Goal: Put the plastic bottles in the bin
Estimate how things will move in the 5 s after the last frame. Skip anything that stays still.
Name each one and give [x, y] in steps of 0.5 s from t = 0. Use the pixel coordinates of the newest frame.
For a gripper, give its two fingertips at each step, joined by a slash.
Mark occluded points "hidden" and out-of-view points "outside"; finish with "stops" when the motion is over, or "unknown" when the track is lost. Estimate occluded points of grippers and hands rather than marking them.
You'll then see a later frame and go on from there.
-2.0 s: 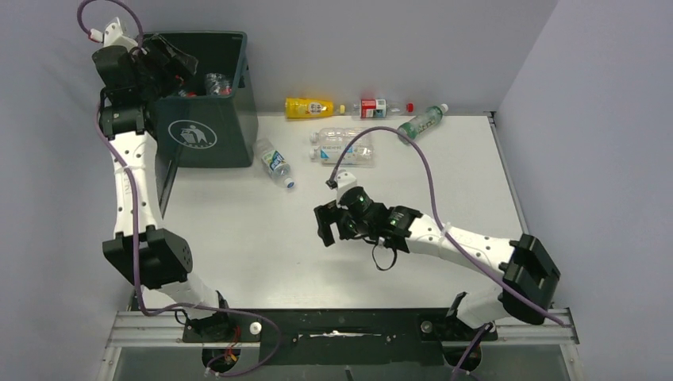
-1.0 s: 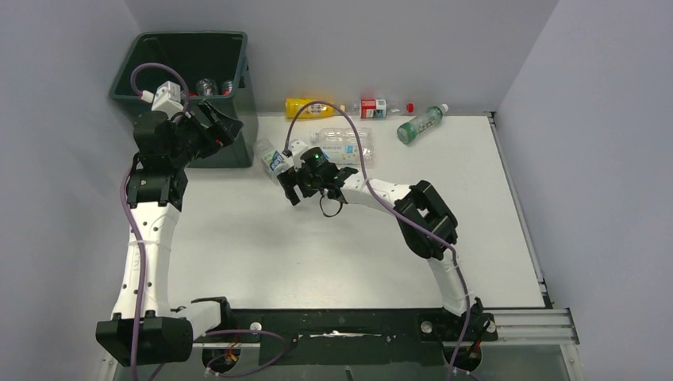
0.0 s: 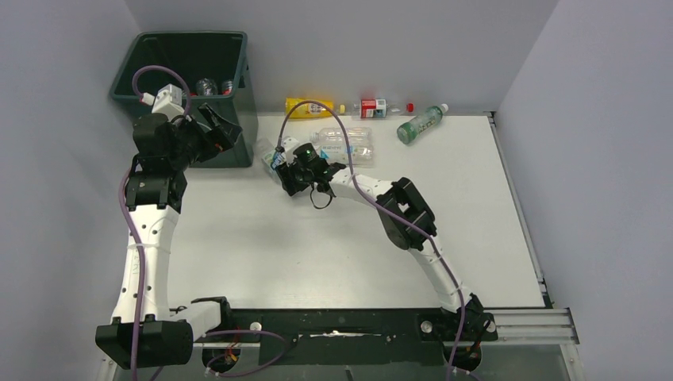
clear bottle with blue-green label: [273, 163] [285, 164] [305, 166] [345, 175] [367, 170] [361, 171] [349, 176] [350, 176] [337, 158] [312, 136] [270, 96]
robot's left gripper: [215, 138]/[239, 127] [215, 138]/[240, 127] [233, 137]/[256, 127] [287, 145]/[309, 139] [325, 166]/[343, 158] [344, 175]/[359, 166] [346, 174]/[360, 166] [346, 173]/[360, 167] [328, 154]/[342, 148] [311, 137]/[326, 130] [250, 78]/[265, 70]
robot's right gripper: [284, 187]/[295, 179] [299, 194]/[305, 188] [323, 202]/[331, 196] [355, 212]/[365, 207] [372, 208]/[382, 205] [365, 208]/[375, 205] [357, 213]/[366, 208] [350, 216]/[372, 206] [350, 218]/[379, 205] stops

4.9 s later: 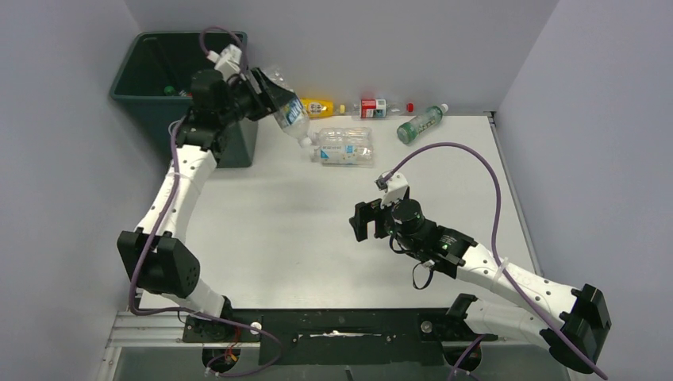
clear bottle with blue-green label: [285, 105] [216, 62] [192, 53] [204, 88] hidden [193, 91] stops
clear bottle with light blue and white label: [343, 155] [343, 155] [343, 155] [343, 155] [343, 155] [343, 155] [343, 155] [343, 155] [343, 155] [341, 156] [332, 170]
robot's left gripper: [278, 101]/[293, 94] [198, 52]/[211, 41] [174, 48]/[192, 33] [165, 58]/[184, 41] [197, 76]/[222, 66] [255, 134]/[278, 127] [268, 146]/[290, 138] [284, 148]/[305, 141] [297, 153]/[317, 148] [309, 146]/[329, 141] [310, 159]/[330, 155]
robot's right gripper: [350, 220]/[380, 207] [350, 225]/[379, 213] [348, 227]/[377, 215] [348, 229]/[377, 216] [355, 211]/[385, 204] [384, 153]/[414, 157] [373, 149]/[399, 155] [357, 149]/[379, 152] [354, 144]/[375, 146] [352, 143]/[372, 145] [343, 167]/[364, 168]

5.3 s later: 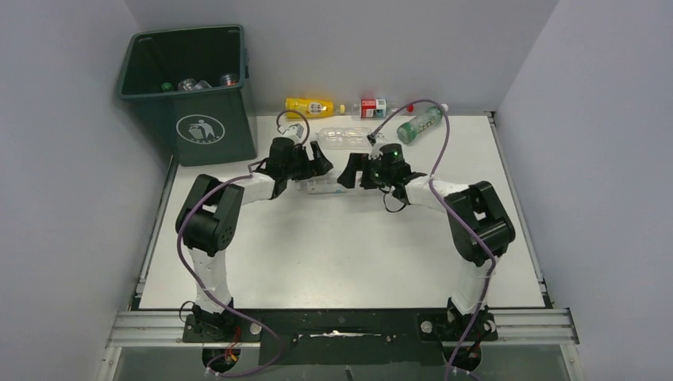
clear bottle with light blue and white label: [328, 184] [325, 203] [324, 215] [324, 221] [324, 222] [328, 231] [329, 232] [329, 231] [325, 212] [285, 117] [231, 62]
robot's left gripper: [312, 169]/[332, 165] [325, 186]/[346, 186] [315, 188]/[339, 189] [309, 187]/[334, 188] [315, 204]/[337, 205] [318, 203]/[340, 206] [314, 210]/[337, 212] [319, 212]/[338, 212] [322, 202]/[337, 202] [292, 116]/[309, 114] [169, 23]/[187, 14]
robot's right gripper: [339, 180]/[360, 179] [346, 194]/[369, 193] [351, 204]/[376, 201] [343, 235]/[366, 229] [354, 231]/[379, 226] [352, 206]/[377, 203] [355, 209]/[380, 205] [367, 229]/[395, 226] [368, 229]/[396, 227] [369, 227]/[396, 225] [365, 234]/[392, 232]

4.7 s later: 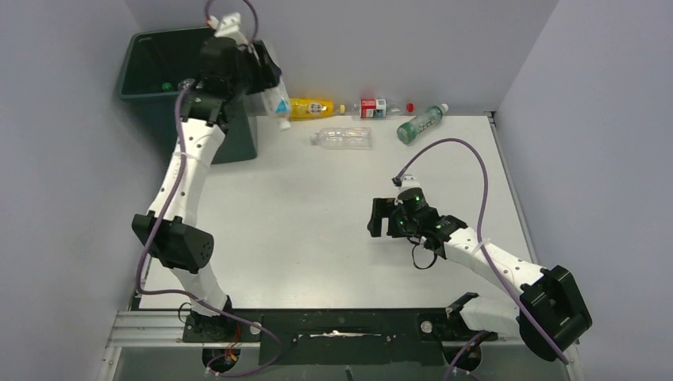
clear bottle with light blue and white label: [272, 86] [212, 51] [220, 64] hidden [230, 74] stops
clear unlabelled bottle: [343, 138] [343, 138] [343, 138] [343, 138] [343, 138] [343, 138] [343, 142] [344, 168] [342, 181] [348, 190] [353, 197]
robot's left gripper: [259, 74]/[277, 70] [168, 24]/[185, 14] [170, 37]/[195, 22] [225, 48]/[255, 41] [317, 100]/[342, 104] [337, 103]/[358, 105] [334, 123]/[353, 122] [333, 151]/[351, 152] [328, 170]/[347, 171] [331, 185]/[351, 187] [343, 193]/[365, 200]
robot's right gripper: [369, 227]/[396, 225] [363, 237]/[390, 234] [363, 239]/[391, 236] [364, 237]/[392, 235] [369, 231]/[398, 231] [373, 238]/[401, 239] [372, 239]/[401, 240] [371, 239]/[400, 240] [365, 241]/[393, 242] [362, 240]/[390, 240] [380, 224]/[407, 228]

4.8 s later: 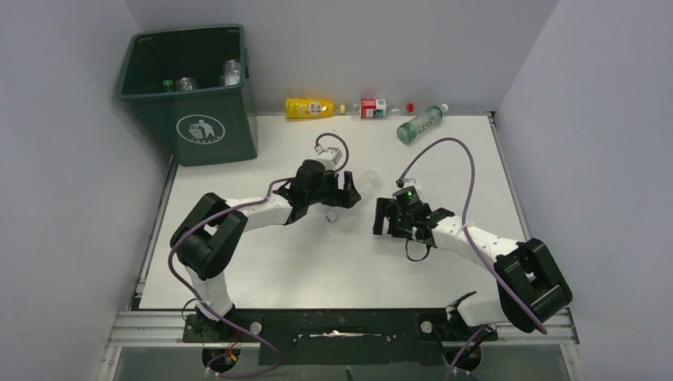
clear unlabelled bottle: [352, 196] [354, 199] [355, 202] [352, 184] [329, 145] [262, 58] [240, 60] [219, 65] [210, 69] [205, 72] [204, 73]
robot's left gripper: [339, 192]/[360, 197] [351, 194]/[373, 203] [354, 201]/[370, 208] [348, 186]/[364, 193] [330, 162]/[347, 167] [258, 65]/[277, 64] [197, 25]/[216, 20] [193, 47]/[217, 36] [184, 52]/[209, 39] [259, 110]/[284, 104] [305, 121]/[332, 120]
robot's right gripper: [374, 229]/[402, 231] [387, 223]/[415, 228] [389, 224]/[417, 230] [390, 230]/[416, 236] [389, 231]/[416, 237] [388, 231]/[414, 237] [387, 237]/[413, 243] [385, 238]/[412, 245] [385, 242]/[412, 247] [379, 248]/[406, 252] [380, 239]/[408, 244]

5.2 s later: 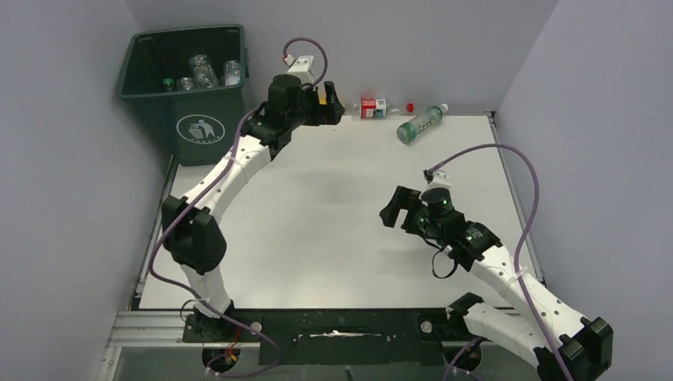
green bottle with white cap: [422, 124] [422, 124] [422, 124] [422, 124] [422, 124] [422, 125] [425, 129] [429, 150] [429, 173] [422, 181] [416, 185]
robot's left gripper: [316, 109]/[343, 110] [361, 117]/[382, 124] [338, 163]/[359, 166] [329, 163]/[351, 166] [329, 167]/[351, 169] [327, 172]/[349, 175] [327, 174]/[348, 176] [328, 175]/[350, 178] [327, 184]/[348, 186] [331, 192]/[352, 193] [337, 183]/[352, 180]
robot's right gripper: [382, 213]/[411, 219] [405, 181]/[435, 192] [415, 143]/[443, 157] [403, 122]/[427, 135] [404, 120]/[427, 133] [405, 125]/[427, 137] [410, 128]/[429, 138] [416, 152]/[432, 160] [415, 188]/[432, 197] [406, 198]/[425, 205] [397, 201]/[415, 206]

